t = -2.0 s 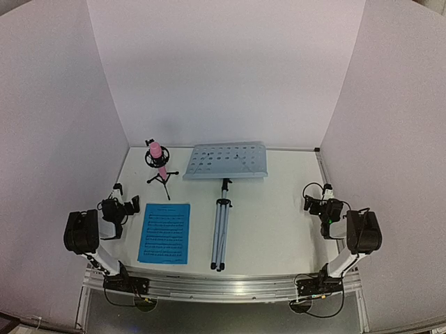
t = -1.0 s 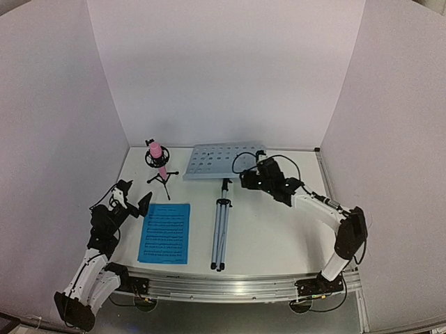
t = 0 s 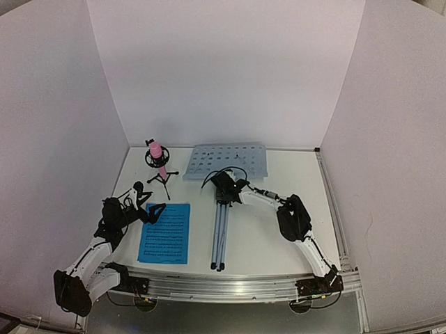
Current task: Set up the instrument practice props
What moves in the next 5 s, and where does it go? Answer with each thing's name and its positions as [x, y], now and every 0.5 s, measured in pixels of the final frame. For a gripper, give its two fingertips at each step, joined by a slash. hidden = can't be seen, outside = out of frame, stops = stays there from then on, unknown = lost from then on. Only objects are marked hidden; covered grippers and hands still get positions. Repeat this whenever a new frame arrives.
light blue music stand: [225, 191] [225, 190] [226, 188] [224, 166] [223, 131] [216, 118] [220, 115] [227, 115] [228, 120] [227, 121] [229, 124]
left gripper: [152, 193]/[166, 205] [151, 191]/[165, 203] [154, 190]/[167, 204] [170, 194]/[180, 212] [196, 184]/[203, 201] [211, 168]/[217, 183] [217, 162]/[222, 172] [220, 163]/[223, 167] [224, 167]/[226, 170] stops
right gripper: [218, 201]/[229, 201] [219, 199]/[228, 199] [221, 196]/[229, 196] [219, 182]/[227, 181] [218, 160]/[226, 159] [218, 156]/[226, 154] [219, 156]/[227, 154] [221, 156]/[228, 154] [223, 160]/[230, 157] [223, 161]/[229, 157] [219, 165]/[230, 159]

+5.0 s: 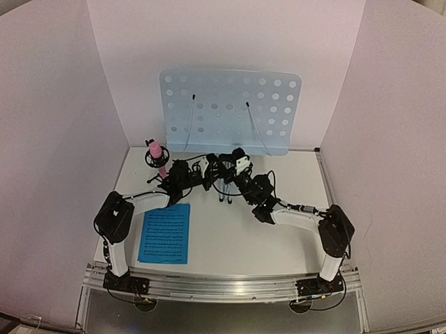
light blue music stand: [229, 125] [226, 121] [231, 125] [232, 125] [238, 123] [236, 128] [233, 134] [231, 138] [232, 139] [242, 134] [245, 132]
left gripper: [224, 168]/[226, 171] [222, 168]/[224, 170] [224, 169]/[226, 172] [224, 169]/[226, 171] [223, 170]/[225, 173] [222, 177]/[225, 180] [223, 183]/[226, 186] [222, 186]/[225, 190] [220, 188]/[222, 191] [218, 186]/[220, 192] [221, 185]/[225, 196]
right gripper: [219, 166]/[230, 159] [222, 164]/[233, 157] [227, 173]/[238, 165] [227, 174]/[235, 170] [228, 176]/[232, 173] [232, 183]/[235, 180] [236, 189]/[240, 186] [237, 192]/[241, 189] [237, 192]/[241, 190] [243, 188]/[246, 185] [244, 186]/[248, 183]

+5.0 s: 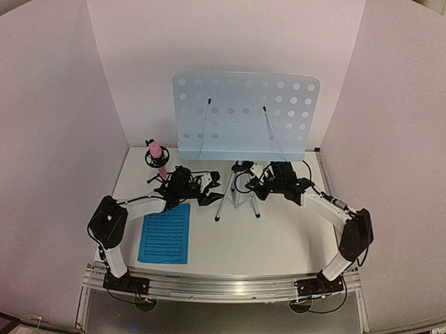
light blue music stand: [245, 132] [243, 132] [244, 133] [243, 136] [240, 142] [240, 143] [237, 143] [233, 144] stops
left gripper: [221, 184]/[224, 196] [226, 193]/[229, 198] [223, 195]/[226, 198] [219, 202]/[222, 204] [218, 206]/[220, 209] [216, 208]/[218, 211] [216, 209]/[218, 212] [211, 205]/[213, 207] [210, 204]/[212, 207] [211, 196]/[212, 213] [209, 179]/[213, 197]
right gripper: [245, 186]/[248, 183] [243, 185]/[247, 182] [242, 188]/[246, 185] [242, 195]/[245, 192] [241, 200]/[245, 198] [241, 202]/[245, 199] [241, 203]/[245, 200] [257, 202]/[260, 196] [256, 200]/[260, 194] [253, 193]/[259, 182] [256, 191]/[261, 175]

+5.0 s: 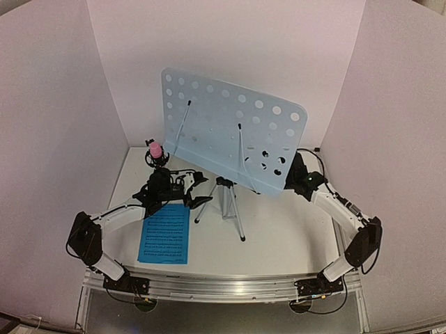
left gripper: [208, 179]/[213, 198] [216, 178]/[219, 190] [218, 182]/[220, 189] [219, 186]/[221, 189] stops
right gripper: [256, 191]/[261, 175] [250, 180]/[254, 168] [246, 181]/[250, 170] [241, 184]/[245, 175] [237, 184]/[245, 177] [244, 185]/[250, 176] [277, 195]/[272, 172] [240, 192]/[247, 186] [235, 194]/[237, 187] stops

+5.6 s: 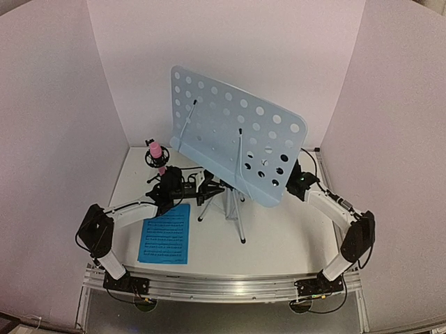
right gripper: [238, 191]/[240, 186] [237, 189]/[239, 186] [236, 188]/[238, 185] [239, 187]/[242, 182] [261, 185]/[264, 174] [243, 200]/[245, 193] [238, 200]/[241, 194] [234, 201]/[237, 195] [231, 198]/[234, 193] [232, 193]/[236, 189] [237, 191]/[240, 187]

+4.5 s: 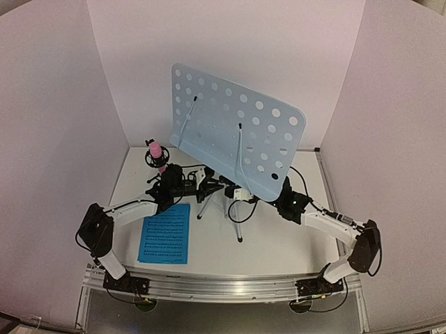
right gripper: [232, 193]/[236, 189] [237, 191]/[240, 187] [237, 191]/[240, 186] [240, 189]/[243, 185] [238, 191]/[240, 186] [237, 189]/[240, 186] [237, 188]/[239, 185] stops

